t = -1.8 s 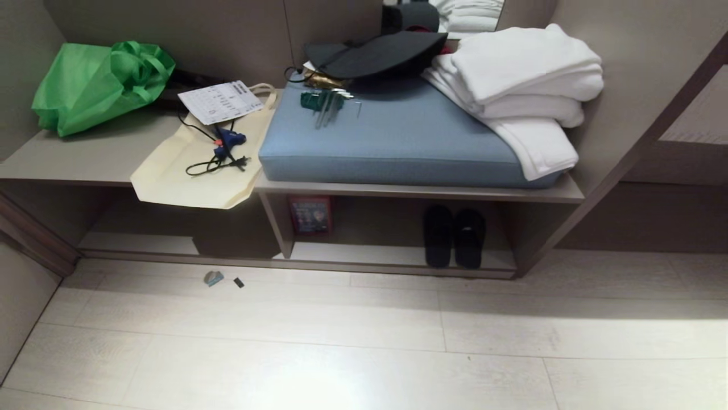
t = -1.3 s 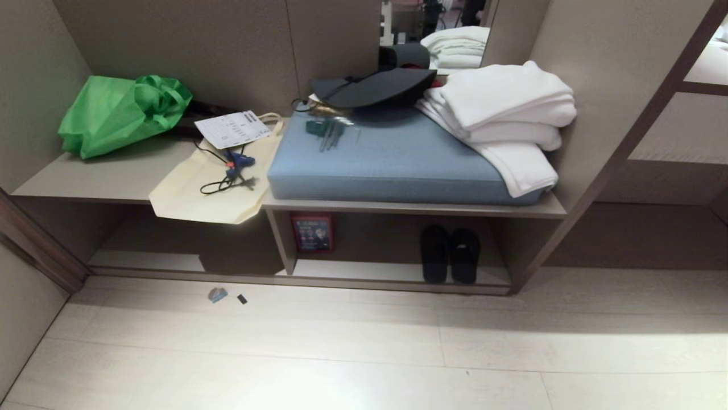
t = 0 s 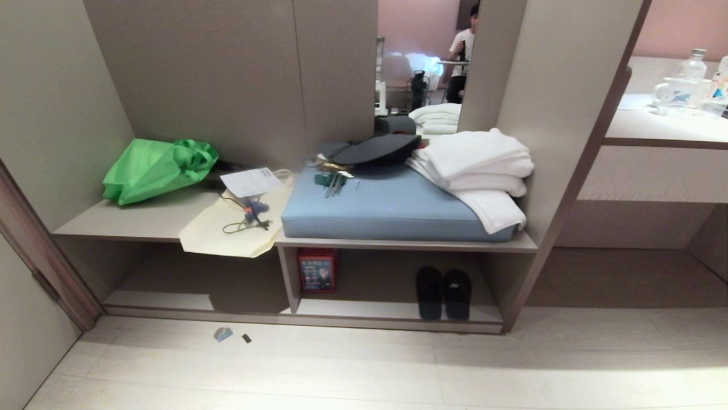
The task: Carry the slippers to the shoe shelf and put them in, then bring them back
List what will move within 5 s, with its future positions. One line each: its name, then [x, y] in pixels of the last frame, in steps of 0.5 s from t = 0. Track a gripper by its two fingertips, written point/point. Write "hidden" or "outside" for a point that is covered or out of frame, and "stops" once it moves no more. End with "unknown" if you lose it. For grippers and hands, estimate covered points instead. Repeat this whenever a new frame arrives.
dark grey slipper: [429, 293] [429, 293] [429, 293] [429, 293] [430, 279] [433, 260] [437, 241] [441, 223] [447, 204] [455, 184] [463, 161]
dark grey slipper: [457, 295] [457, 295] [457, 295] [457, 295] [459, 281] [463, 263] [467, 245] [473, 226] [481, 206] [491, 187] [503, 165]

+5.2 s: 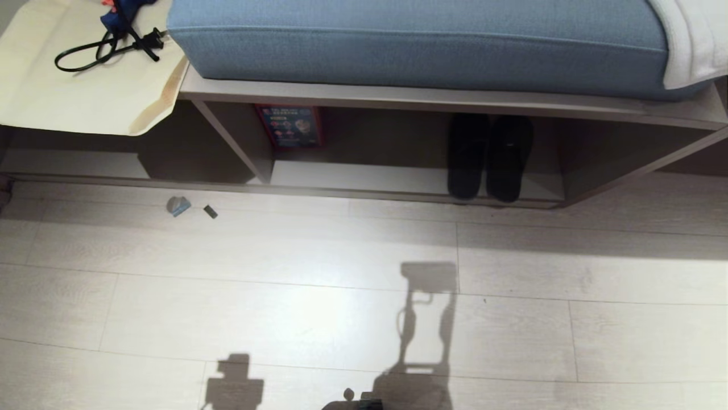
dark grey slipper: [468, 153] [480, 129] [498, 99] [523, 66] [552, 35] [567, 20] stops
dark grey slipper: [508, 156] [527, 133] [551, 104] [582, 72] [618, 42] [637, 27] stops
robot's right gripper: outside outside outside outside outside outside [716, 138]/[718, 137] [646, 34]/[698, 27] [597, 27]/[660, 29] outside outside

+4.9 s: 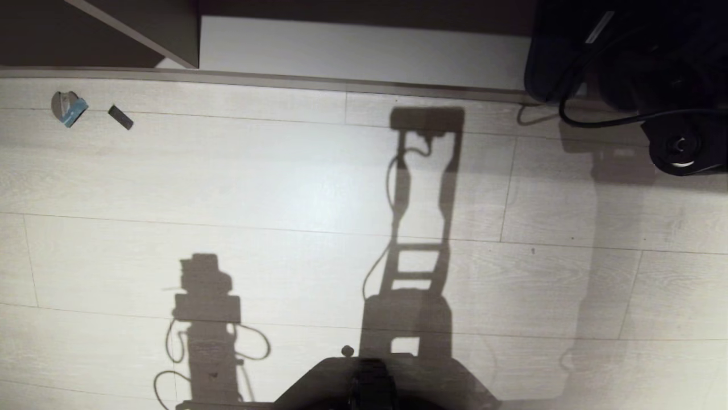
dark grey slipper: [570, 17] [566, 9] [568, 8] [584, 19] [617, 68] [659, 158] [702, 248] [716, 311] [699, 343] [682, 375] [673, 389]
dark grey slipper: [640, 25] [631, 17] [624, 14] [642, 21] [663, 31] hidden hidden hidden hidden [722, 367] [722, 367]
robot's right gripper: outside outside outside outside [616, 42]/[618, 42] [651, 138]/[653, 138] outside outside outside stops

